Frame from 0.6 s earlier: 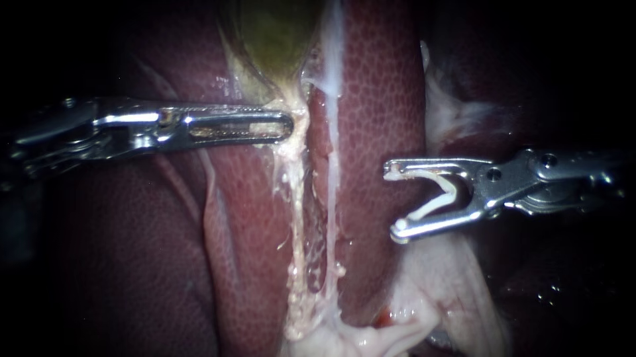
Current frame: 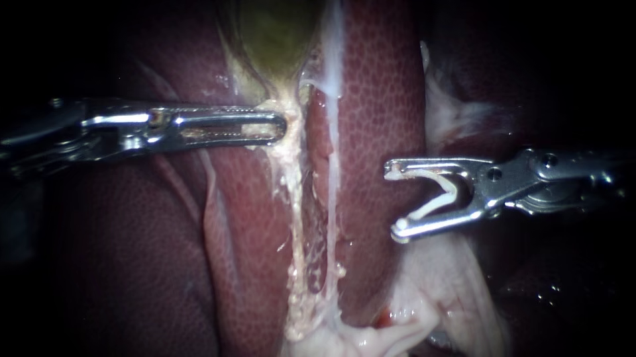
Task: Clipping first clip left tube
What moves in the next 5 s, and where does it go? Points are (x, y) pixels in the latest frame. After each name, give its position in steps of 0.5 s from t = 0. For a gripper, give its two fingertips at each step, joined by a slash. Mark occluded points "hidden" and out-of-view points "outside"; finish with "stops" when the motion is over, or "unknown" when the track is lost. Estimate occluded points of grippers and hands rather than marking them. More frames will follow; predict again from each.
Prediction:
white surgical clip: (425, 199) (417, 201) (408, 203) (386, 208) (346, 217) (305, 226) (280, 241) (267, 256) (261, 260) (254, 265) (250, 268)
cream-colored duct: (295, 218) (282, 214) (268, 209) (260, 206) (258, 206) (257, 206) (253, 207) (249, 208) stops
left gripper: (286, 128)/(283, 119) (262, 116)/(259, 107) (239, 104)/(235, 95) (225, 97)/(221, 89) stops
right gripper: (386, 169)/(393, 235) (377, 170)/(383, 237) (368, 172)/(374, 238) (348, 177)/(353, 242) (311, 188)/(313, 250) (273, 200)/(273, 258) (248, 214)/(250, 272) (233, 228)/(239, 287) (227, 235)/(234, 292) (221, 241)/(229, 296) (216, 248)/(224, 297)

